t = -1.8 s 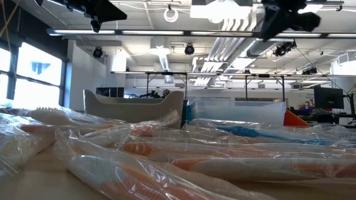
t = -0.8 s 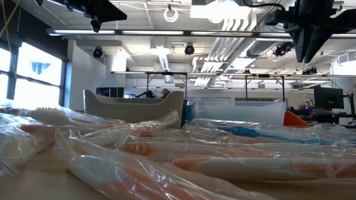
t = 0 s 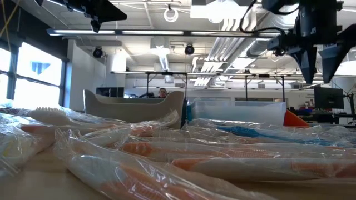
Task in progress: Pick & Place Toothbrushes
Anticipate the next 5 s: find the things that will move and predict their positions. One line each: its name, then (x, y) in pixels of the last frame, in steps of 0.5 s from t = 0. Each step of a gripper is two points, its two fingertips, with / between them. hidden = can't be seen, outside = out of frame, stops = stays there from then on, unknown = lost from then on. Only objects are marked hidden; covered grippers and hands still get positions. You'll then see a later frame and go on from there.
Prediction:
wrapped light blue toothbrush: (337, 132) (337, 132) (337, 132) (337, 132) (338, 132) (338, 126) (317, 84) (273, 52) (241, 39) (231, 48) (221, 63)
robot's right gripper: (314, 84)/(330, 82) (331, 111)/(351, 111) (333, 128)/(352, 129) (336, 139)/(353, 140) (350, 141)/(353, 141) (348, 127)/(349, 127) (319, 84)/(319, 84) (277, 51)/(277, 51) (239, 37)/(239, 37) (232, 43)/(232, 43) (226, 65)/(226, 65)

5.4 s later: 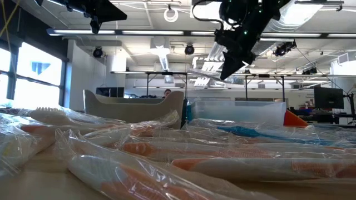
wrapped light blue toothbrush: (215, 77) (213, 93) (215, 102) (217, 109) (217, 112) (218, 114) stops
robot's right gripper: (223, 78)/(223, 78) (221, 93)/(221, 93) (225, 102)/(225, 102) (227, 105)/(227, 105) (227, 105)/(228, 104) (223, 91)/(225, 91) (221, 49)/(223, 51) (222, 18)/(224, 22) (228, 0)/(228, 6) outside/(245, 2) outside

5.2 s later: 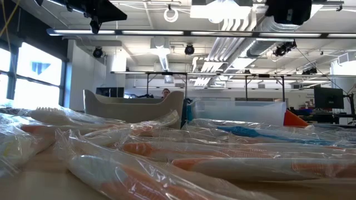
wrapped purple toothbrush: (285, 132) (285, 132) (285, 132) (285, 132) (285, 132) (285, 132) (285, 132) (285, 132) (285, 132) (269, 104) (254, 76)
robot's right gripper: (269, 8)/(269, 17) (280, 58)/(279, 63) (281, 104)/(280, 105) (269, 116)/(269, 117) (265, 115)/(265, 115) (268, 122)/(268, 122) (269, 124)/(269, 124) (275, 133)/(274, 132) (275, 133)/(274, 132) (272, 132)/(272, 132) (263, 107)/(263, 107)

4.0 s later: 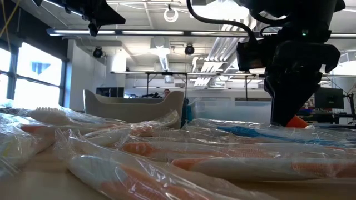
wrapped purple toothbrush: (285, 132) (269, 104) (254, 76) (239, 48) (226, 49) (226, 66) (229, 88) (233, 110) stops
robot's right gripper: (275, 133)/(274, 132) (272, 132)/(272, 132) (263, 107)/(263, 107) (231, 42)/(231, 43) (220, 39)/(220, 39) (223, 81)/(223, 81) (226, 104)/(226, 104) (226, 105)/(227, 104) (220, 93)/(221, 92) (210, 41)/(211, 42) (200, 8)/(201, 11)

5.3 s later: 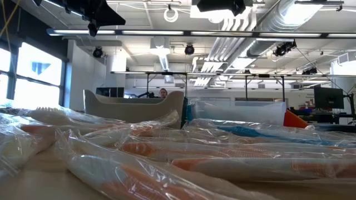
robot's right gripper: (199, 7)/(201, 10) (199, 7)/(200, 10) (210, 17)/(212, 19) (259, 45)/(260, 45) (283, 54)/(286, 55) (283, 68)/(298, 66) (298, 95)/(312, 92) (300, 118)/(315, 117) (294, 126)/(309, 127) (301, 131)/(317, 131) (304, 130)/(311, 131)

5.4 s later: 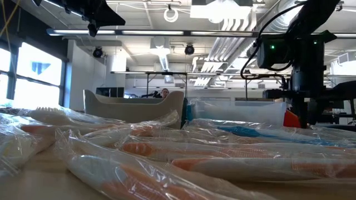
wrapped green toothbrush: (328, 132) (328, 131) (310, 105) (265, 66) (235, 54) (224, 64) (219, 78) (218, 88) (217, 95) (215, 101) (212, 108)
robot's right gripper: (306, 130)/(308, 130) (307, 130)/(308, 130) (289, 106)/(289, 106) (247, 56)/(247, 56) (240, 36)/(240, 36) (232, 46)/(232, 47) (228, 59)/(228, 60) (227, 68)/(227, 68) (227, 72)/(227, 73) (220, 72)/(227, 78) (211, 66)/(219, 72)

